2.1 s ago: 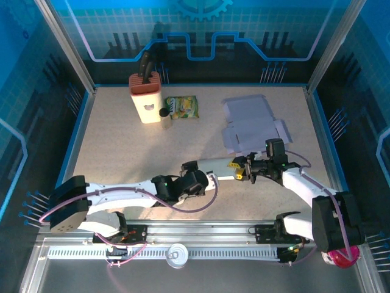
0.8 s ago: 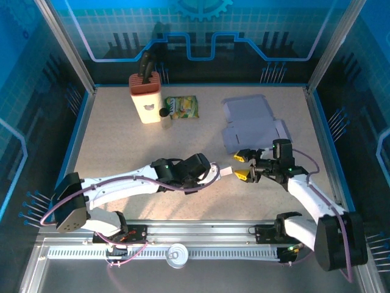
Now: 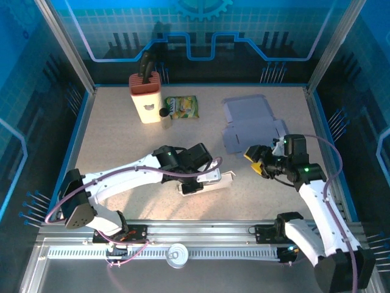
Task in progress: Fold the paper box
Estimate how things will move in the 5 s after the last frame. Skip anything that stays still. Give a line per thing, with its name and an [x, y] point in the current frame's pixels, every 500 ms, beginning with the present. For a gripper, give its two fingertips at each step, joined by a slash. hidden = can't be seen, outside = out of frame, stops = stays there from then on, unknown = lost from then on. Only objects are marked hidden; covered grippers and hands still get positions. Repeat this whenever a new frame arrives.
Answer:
robot's left gripper: [198, 183]/[199, 186] [195, 184]/[195, 187] [195, 184]/[195, 188] [195, 184]/[195, 187] [195, 184]/[196, 187] [196, 184]/[196, 187] [196, 184]/[196, 186] [195, 183]/[196, 186] [195, 183]/[196, 185] [192, 177]/[196, 186] [187, 168]/[195, 179]
robot's right gripper: [245, 154]/[252, 164] [233, 171]/[240, 171] [228, 172]/[233, 171] [227, 172]/[229, 171] [228, 172]/[229, 171] [228, 171]/[229, 171] [228, 171]/[228, 171] [228, 173]/[228, 173] [228, 173]/[228, 173] [228, 174]/[228, 174] [225, 175]/[225, 175]

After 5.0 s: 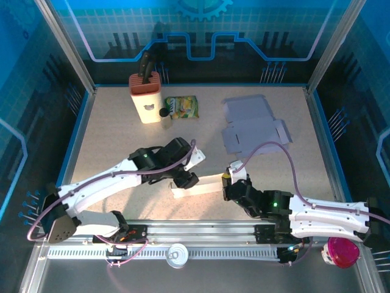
robot's left gripper: [187, 167]/[195, 179] [167, 174]/[174, 178] [165, 185]/[169, 187] [170, 183]/[172, 184] [171, 182]/[172, 182] [172, 181]/[172, 181] stops
robot's right gripper: [225, 175]/[225, 175] [226, 175]/[226, 175] [225, 174]/[225, 174] [226, 175]/[226, 175] [226, 175]/[226, 175] [227, 175]/[227, 175] [227, 175]/[227, 175] [227, 175]/[227, 175] [227, 177]/[230, 176] [228, 179]/[242, 182] [232, 174]/[236, 190]

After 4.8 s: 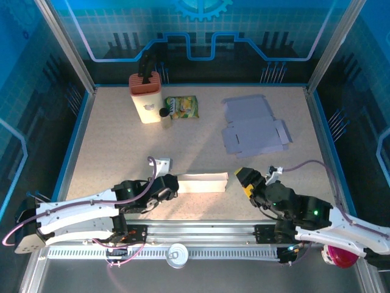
robot's right gripper: [237, 172]/[243, 185] [225, 169]/[226, 186] [225, 172]/[225, 183] [224, 173]/[225, 182] [231, 160]/[236, 164] [228, 178]/[234, 177] [228, 178]/[231, 177] [225, 176]/[230, 174] stops

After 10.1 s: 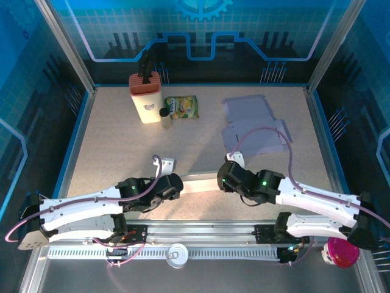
robot's right gripper: [222, 177]/[232, 176] [219, 177]/[233, 182] [224, 169]/[226, 185] [225, 171]/[225, 182] [226, 173]/[227, 180] [227, 173]/[227, 180] [227, 173]/[228, 179] [227, 173]/[228, 179] [227, 174]/[228, 179] [229, 174]/[230, 178] [230, 175]/[232, 179]

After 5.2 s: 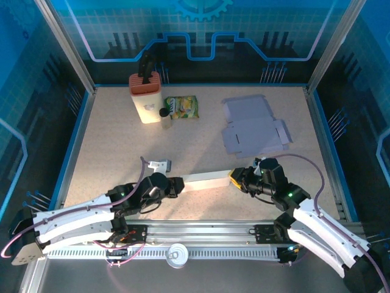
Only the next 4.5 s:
white paper box: [206, 181] [206, 180] [205, 174] [199, 173] [169, 165] [144, 159] [133, 156] stops
lavender flat cardboard box blank: [253, 126] [253, 126] [253, 126] [253, 126] [253, 126] [253, 126] [249, 132] [238, 144] [227, 157] [225, 160]
robot's left gripper: [179, 182]/[183, 182] [180, 186]/[183, 186] [168, 198]/[176, 199] [170, 180]/[181, 179] [162, 182]/[171, 182] [149, 179]/[158, 179] [171, 180]/[181, 181] [192, 179]/[201, 179] [188, 188]/[197, 183] [193, 189]/[199, 182]
robot's right gripper: [230, 176]/[232, 179] [232, 181]/[234, 184] [234, 193]/[241, 199] [223, 177]/[235, 181] [199, 176]/[207, 177] [152, 163]/[161, 164] [214, 125]/[223, 129] [244, 140]/[252, 146] [215, 169]/[223, 176] [226, 157]/[232, 164]

